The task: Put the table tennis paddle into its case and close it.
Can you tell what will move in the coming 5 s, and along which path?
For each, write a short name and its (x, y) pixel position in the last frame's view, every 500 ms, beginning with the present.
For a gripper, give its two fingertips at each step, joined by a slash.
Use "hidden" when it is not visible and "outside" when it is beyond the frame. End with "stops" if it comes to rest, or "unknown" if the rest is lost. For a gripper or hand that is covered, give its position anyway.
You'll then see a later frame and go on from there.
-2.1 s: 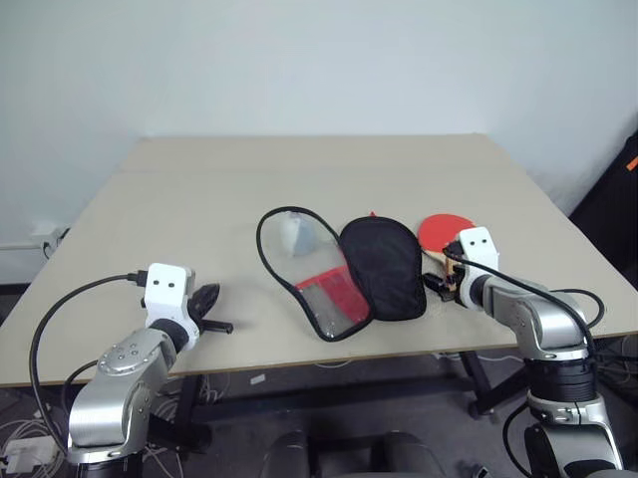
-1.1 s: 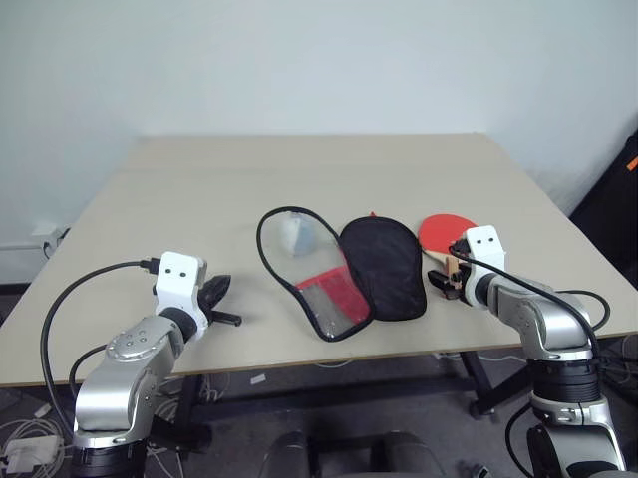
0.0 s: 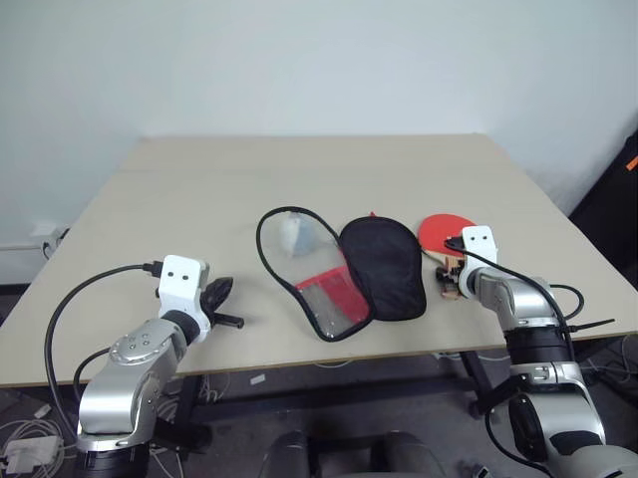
red table tennis paddle: (448, 246) (441, 245) (416, 246) (382, 251) (366, 254) (375, 247) (374, 252) stops
red and black paddle case: (340, 271) (335, 273) (335, 273) (335, 272) (334, 270) (333, 271) (333, 271) (333, 271) (342, 267) (352, 263) (363, 259)
left gripper: (232, 278)/(229, 282) (231, 276)/(228, 280) (231, 278)/(228, 282) (232, 280)/(229, 284) (234, 280)/(231, 284) (234, 280)/(231, 284) (234, 280)/(231, 284) (234, 280)/(231, 284) (261, 274)/(259, 278) (295, 268)/(293, 272) (329, 261)/(327, 265)
right gripper: (437, 269)/(458, 264) (442, 269)/(457, 265) (419, 271)/(436, 266) (389, 276)/(406, 270) (370, 276)/(387, 271) (378, 270)/(395, 265) (375, 275)/(392, 270) (375, 276)/(392, 271) (380, 262)/(403, 254) (388, 244)/(418, 232) (396, 226)/(433, 211)

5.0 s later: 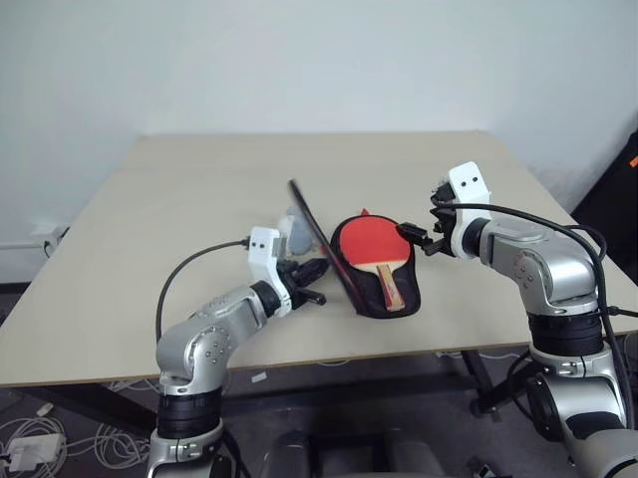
red table tennis paddle: (377, 254) (378, 254) (379, 254) (381, 254) (382, 254) (386, 256) (393, 257) (397, 258) stops
red and black paddle case: (363, 259) (372, 258) (377, 260) (381, 263) (382, 263) (386, 265) (393, 266) (397, 267) stops
blue and white plush zipper charm: (295, 232) (297, 232) (299, 232) (300, 232) (301, 232) (306, 232) (314, 232) (318, 233) stops
left gripper: (329, 261)/(327, 265) (343, 269)/(341, 273) (344, 280)/(342, 284) (345, 292)/(343, 295) (359, 285)/(356, 289) (372, 281)/(362, 292) (381, 275)/(363, 295) (391, 275)/(373, 297) (401, 274)/(383, 297) (396, 283)/(385, 297) (391, 292)/(386, 298)
right gripper: (396, 226)/(433, 211) (405, 224)/(440, 209) (412, 221)/(447, 207) (420, 218)/(455, 204) (417, 223)/(452, 208) (415, 225)/(449, 211) (411, 227)/(446, 213) (407, 230)/(442, 215) stops

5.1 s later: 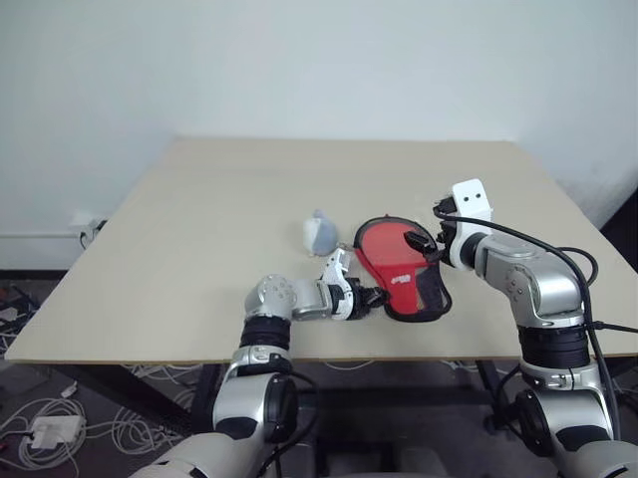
red table tennis paddle: (401, 259) (389, 276) (375, 296) (369, 308) stops
red and black paddle case: (402, 268) (389, 285) (374, 306) (368, 319) stops
blue and white plush zipper charm: (320, 235) (314, 244) (307, 254) (306, 260) stops
left gripper: (390, 294)/(387, 298) (374, 317)/(371, 321) (355, 344)/(352, 349) (349, 359)/(345, 364) (343, 351)/(339, 355) (317, 326)/(307, 324) (301, 287)/(273, 274) (301, 280)/(270, 265) (305, 281)/(276, 266) (310, 276)/(281, 260) (311, 274)/(281, 259)
right gripper: (404, 233)/(439, 218) (407, 231)/(442, 216) (411, 229)/(446, 214) (410, 228)/(445, 213) (402, 235)/(436, 217) (384, 255)/(415, 232) (356, 281)/(382, 257) (351, 279)/(367, 266) (352, 272)/(357, 267) (346, 278)/(350, 274) (346, 281)/(350, 277)

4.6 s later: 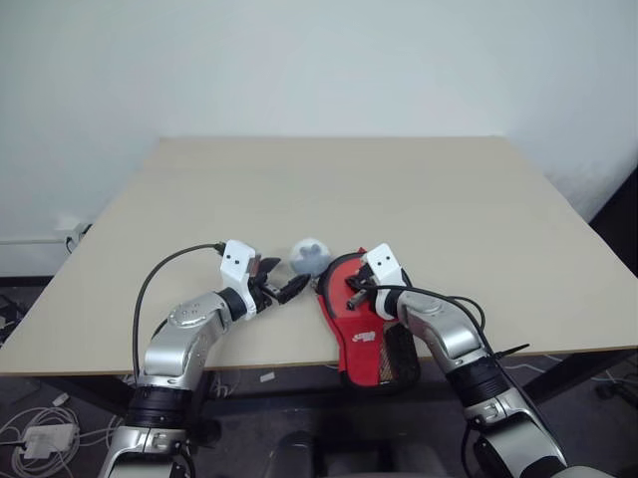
blue and white plush zipper charm: (310, 258) (311, 258) (311, 256) (310, 254) (316, 249) (332, 235) (341, 224) (344, 213) (381, 223) (389, 242) (389, 256)
left gripper: (311, 275)/(281, 259) (311, 273)/(281, 260) (318, 267)/(288, 255) (317, 260)/(298, 254) (321, 251)/(310, 248) (337, 237)/(327, 234) (346, 226)/(337, 222) (349, 216)/(341, 213) (385, 227)/(377, 224) (388, 249)/(384, 244) (380, 263)/(377, 251)
right gripper: (346, 280)/(350, 276) (347, 281)/(351, 277) (346, 283)/(350, 279) (346, 284)/(350, 280) (346, 285)/(350, 281) (346, 286)/(350, 282) (346, 288)/(350, 284) (347, 291)/(351, 287) stops

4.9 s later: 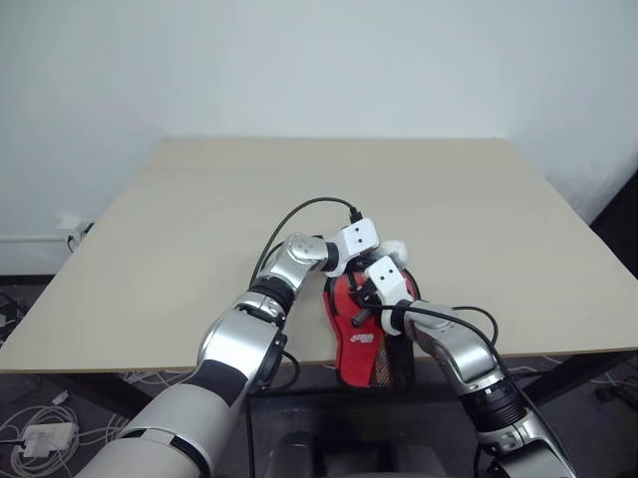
blue and white plush zipper charm: (389, 257) (391, 254) (393, 255) (393, 259) (393, 259) (392, 258) (390, 257) (390, 254) (393, 249) (404, 240) (429, 244)
left gripper: (385, 266)/(384, 257) (360, 252)/(352, 225) (342, 260)/(328, 223) (346, 288)/(326, 254) (366, 290)/(350, 269) (377, 284)/(372, 279) (382, 281)/(379, 280) stops
right gripper: (349, 293)/(353, 289) (348, 293)/(352, 289) (354, 303)/(366, 291) (377, 300)/(401, 275) (387, 270)/(414, 244) (380, 263)/(404, 241) (376, 262)/(398, 240) (379, 257)/(394, 240) (387, 248)/(395, 238) (402, 238)/(407, 232) (430, 240)/(433, 234)

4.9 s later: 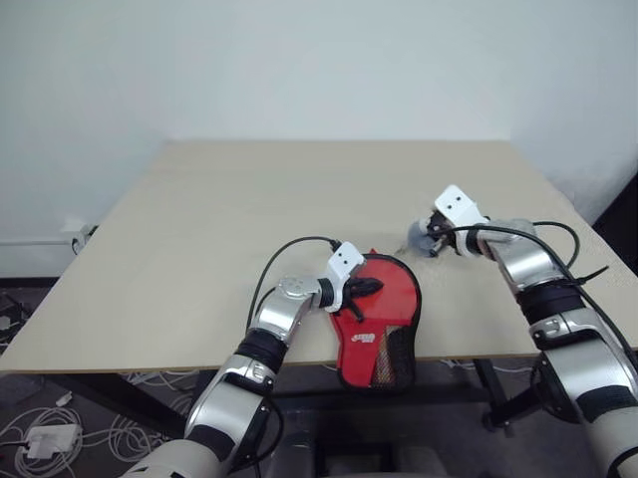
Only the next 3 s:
blue and white plush zipper charm: (426, 237) (442, 270) (458, 304) (466, 352) (467, 406) (457, 415) (439, 394)
right gripper: (426, 233)/(430, 228) (446, 266)/(448, 258) (467, 300)/(466, 289) (479, 351)/(474, 336) (487, 406)/(476, 390) (486, 415)/(468, 390) (498, 384)/(460, 330)

